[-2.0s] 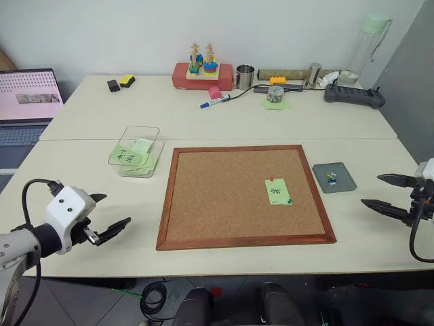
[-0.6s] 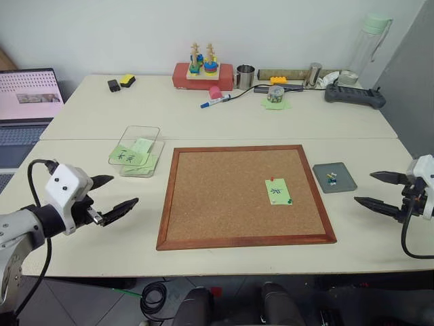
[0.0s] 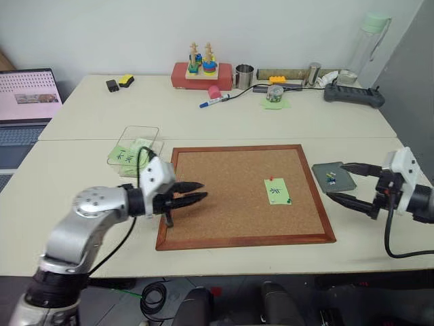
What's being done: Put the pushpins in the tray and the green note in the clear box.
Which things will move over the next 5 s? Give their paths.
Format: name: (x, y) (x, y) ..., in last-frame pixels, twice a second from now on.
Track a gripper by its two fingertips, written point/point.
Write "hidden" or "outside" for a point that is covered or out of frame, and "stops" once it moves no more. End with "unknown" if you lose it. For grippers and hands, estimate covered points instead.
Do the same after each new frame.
red pushpin: (272, 179) (272, 179) (272, 179) (272, 176) (274, 166) (289, 158) (332, 167) (328, 177) (328, 177) hidden hidden
left gripper: (208, 194)/(204, 185) (217, 196)/(214, 191) (226, 199)/(224, 196) stops
right gripper: (325, 194)/(340, 166) (301, 189)/(312, 167) (277, 185)/(285, 168) (269, 178)/(274, 168) (271, 169)/(274, 163) (287, 160)/(289, 157) (332, 168)/(336, 165) (335, 177)/(347, 171) (330, 179)/(338, 168) (294, 202)/(298, 190) (289, 202)/(293, 191)

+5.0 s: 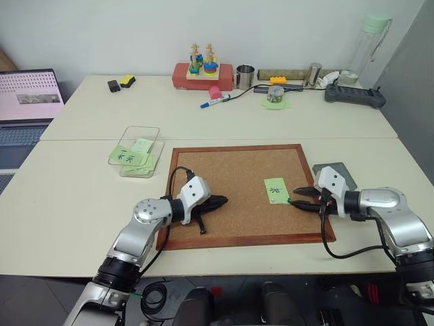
green pushpin: (290, 201) (289, 201) (289, 200) (293, 181) (336, 169) (336, 174) (334, 176) hidden (334, 176) stops
right gripper: (289, 202)/(293, 191) (286, 204)/(289, 194) (286, 201)/(288, 198) (291, 183)/(293, 179) (335, 169)/(338, 167) (336, 173)/(344, 169) (329, 177)/(341, 169) (301, 191)/(307, 176) (273, 203)/(277, 189) (269, 202)/(270, 197) (267, 196)/(269, 193)

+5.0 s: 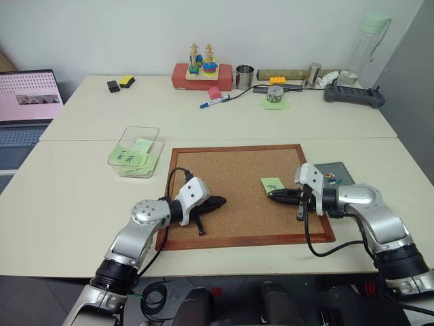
white pushpin: (271, 194) (272, 182) (263, 187) (261, 190) (258, 192) (258, 181) (328, 168) (329, 176) (332, 181) (338, 183) (338, 183)
green paper note: (275, 188) (275, 172) (265, 171) (262, 172) (260, 173) (253, 173) (243, 165) (245, 165) (212, 150) (129, 121) (136, 141)
left gripper: (227, 200)/(225, 198) (224, 186)/(218, 180) (256, 179)/(245, 177) (259, 174)/(254, 173) (260, 173)/(258, 170) (255, 173)/(253, 170) (245, 165)/(243, 163) (247, 165)/(245, 163) (214, 150)/(212, 148) (131, 118)/(127, 116) (134, 123)/(123, 121)
right gripper: (267, 196)/(269, 193) (269, 183)/(270, 180) (260, 189)/(260, 185) (258, 191)/(258, 188) (255, 194)/(255, 190) (255, 183)/(255, 179) (325, 169)/(328, 166) (327, 174)/(338, 167) (313, 162)/(322, 148) (271, 158)/(275, 140) (268, 161)/(272, 143)

